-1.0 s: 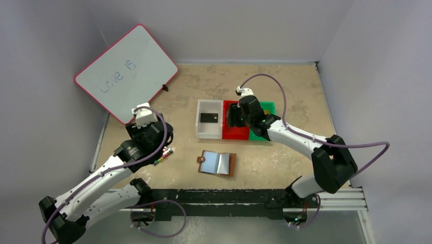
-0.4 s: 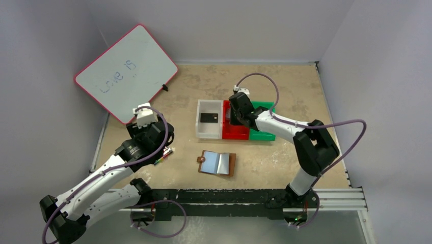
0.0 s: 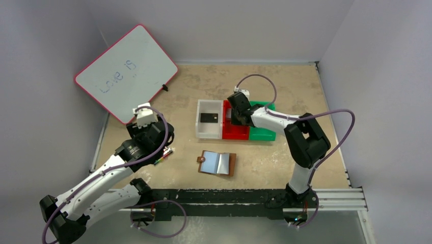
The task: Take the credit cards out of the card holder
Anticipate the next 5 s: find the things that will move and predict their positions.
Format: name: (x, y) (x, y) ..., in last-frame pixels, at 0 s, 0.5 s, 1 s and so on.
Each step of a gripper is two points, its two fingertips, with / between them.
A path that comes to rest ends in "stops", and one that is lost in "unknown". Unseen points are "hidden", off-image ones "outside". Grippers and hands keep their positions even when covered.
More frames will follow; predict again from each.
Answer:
robot's left gripper: (141, 131)/(157, 125) (141, 131)/(158, 126) (142, 132)/(159, 126) (154, 137)/(170, 131) (172, 151)/(186, 147) (174, 151)/(188, 147) (173, 150)/(187, 146) (160, 139)/(176, 131) (134, 121)/(151, 109) (116, 115)/(134, 100) (116, 117)/(135, 103)
robot's right gripper: (234, 120)/(235, 120) (237, 115)/(238, 116) (232, 111)/(237, 111) (236, 136)/(246, 137) (229, 155)/(238, 157) (230, 160)/(232, 160) (232, 157)/(232, 157) (235, 144)/(246, 147) (248, 110)/(267, 113) (274, 96)/(296, 103) (298, 86)/(321, 95)

